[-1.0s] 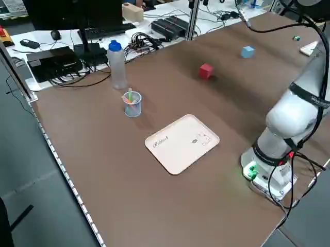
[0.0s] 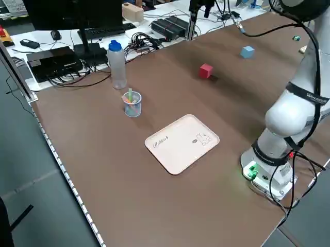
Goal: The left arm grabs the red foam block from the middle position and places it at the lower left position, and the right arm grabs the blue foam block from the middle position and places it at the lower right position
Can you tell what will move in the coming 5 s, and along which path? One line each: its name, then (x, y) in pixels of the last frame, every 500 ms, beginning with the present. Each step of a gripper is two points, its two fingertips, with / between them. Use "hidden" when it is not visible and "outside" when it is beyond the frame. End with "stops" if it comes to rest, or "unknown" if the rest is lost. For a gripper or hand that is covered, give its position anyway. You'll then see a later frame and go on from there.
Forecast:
red foam block: (206, 71) (206, 71) (206, 71) (206, 71) (206, 71) (206, 71) (199, 65) (191, 59) (182, 79) (173, 107) (170, 122)
left gripper: (194, 21)/(206, 17) (199, 37)/(209, 33) (203, 53)/(211, 49) (206, 65)/(212, 60) (205, 69)/(211, 63) (203, 73)/(209, 67) (196, 68)/(202, 63) (187, 62)/(194, 56) (178, 84)/(185, 76) (167, 112)/(177, 103) (162, 119)/(173, 110)
right gripper: outside outside outside (246, 42)/(256, 39) (245, 47)/(254, 44) (245, 51)/(252, 48) (244, 51)/(252, 48) (244, 49)/(252, 47) outside outside outside

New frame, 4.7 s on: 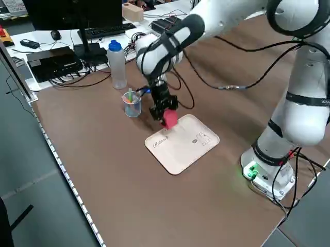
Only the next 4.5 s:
red foam block: (169, 118) (170, 125) (171, 132) (171, 138) stops
left gripper: (163, 123)/(173, 114) (161, 116)/(174, 107) (159, 108)/(174, 99) (157, 100)/(174, 91) (166, 68)/(182, 61) (175, 36)/(190, 31) (181, 16)/(196, 11) (184, 12)/(200, 8) stops

